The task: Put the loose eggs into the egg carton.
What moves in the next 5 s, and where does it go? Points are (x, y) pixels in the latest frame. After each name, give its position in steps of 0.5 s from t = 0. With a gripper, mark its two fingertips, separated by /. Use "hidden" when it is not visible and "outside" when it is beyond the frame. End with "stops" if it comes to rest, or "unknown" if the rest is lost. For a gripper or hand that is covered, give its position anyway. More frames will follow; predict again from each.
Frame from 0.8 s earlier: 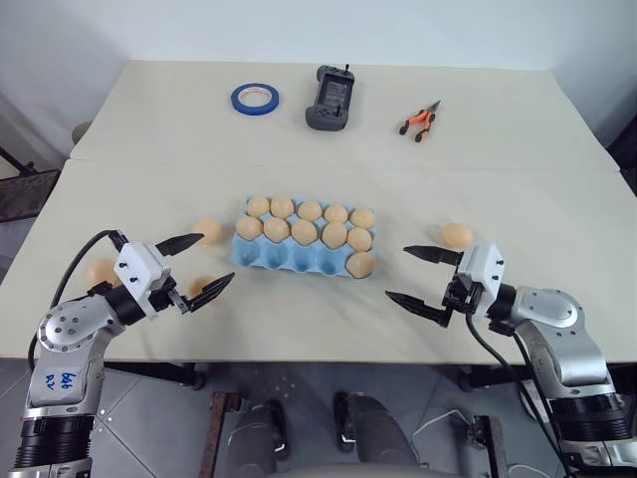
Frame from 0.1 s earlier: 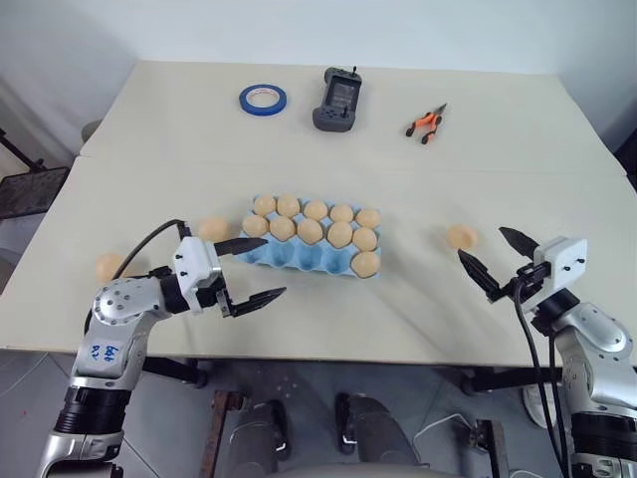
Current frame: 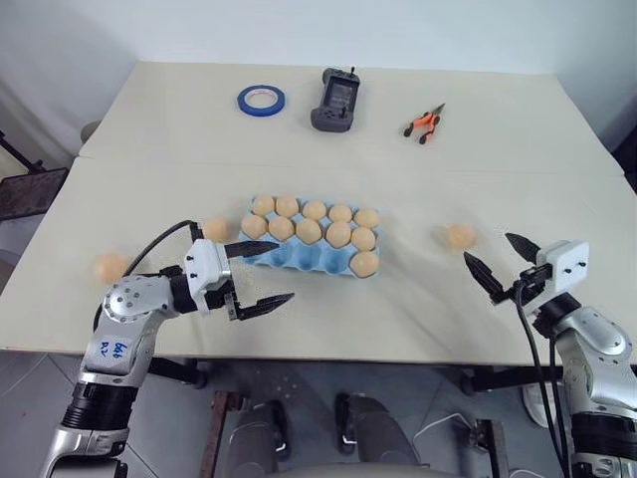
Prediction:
brown egg: (460, 237) (462, 236) (438, 224) (357, 234) (336, 256) (335, 259) (334, 260) (333, 260) (340, 259) stops
brown egg: hidden hidden hidden (210, 287) (207, 288) (207, 289) (206, 290) (206, 290) (240, 264) (293, 252) (314, 254)
brown egg: (111, 269) (113, 268) (107, 270) (110, 271) (105, 272) (105, 272) (103, 273) (103, 273) (116, 265) (122, 261) (122, 261)
left gripper: (280, 245)/(295, 294) (278, 243)/(295, 290) (265, 235)/(286, 280) (230, 231)/(259, 268) (204, 236)/(237, 271) (159, 276)/(196, 306) (173, 282)/(206, 311) (207, 273)/(230, 294) (250, 248)/(264, 267) (296, 227)/(311, 258) (270, 229)/(295, 260)
right gripper: (505, 234)/(464, 252) (478, 226)/(450, 239) (431, 210)/(415, 222) (345, 221)/(335, 239) (357, 226)/(341, 263) (407, 238)/(389, 281) (423, 255)/(409, 300) (404, 268)/(393, 318) (390, 263)/(378, 315) (389, 252)/(372, 302) (393, 252)/(375, 301)

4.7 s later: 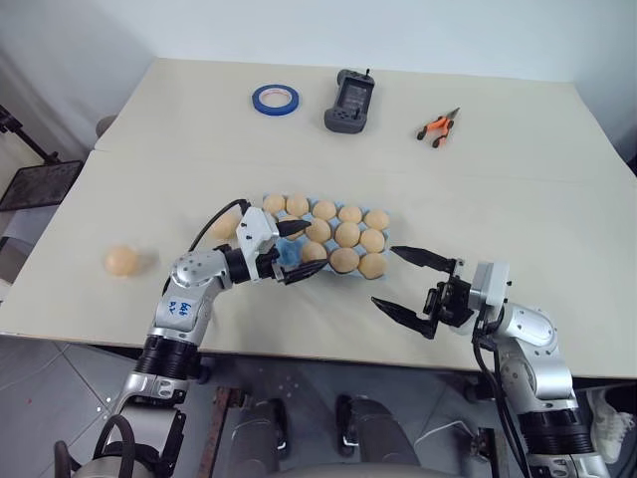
brown egg: (224, 226) (224, 226) (224, 226) (227, 226) (221, 226) (273, 229) (287, 248) (289, 252) (283, 256) (288, 250) (277, 253)
left gripper: (312, 223)/(328, 261) (242, 232)/(272, 259) (173, 241)/(215, 257) (189, 210)/(226, 223) (211, 214)/(234, 221) (275, 216)/(291, 231) (275, 212)/(296, 244) (179, 244)/(207, 281) (99, 261)/(150, 276) (61, 282)/(114, 273) (99, 261)/(130, 258)
right gripper: (390, 248)/(371, 297) (394, 255)/(378, 304) (398, 262)/(384, 311) (400, 267)/(386, 315) (398, 263)/(382, 310) (397, 263)/(380, 309) (399, 262)/(381, 309) (411, 262)/(395, 309) (411, 257)/(397, 303) (408, 257)/(393, 303) (402, 259)/(388, 304)

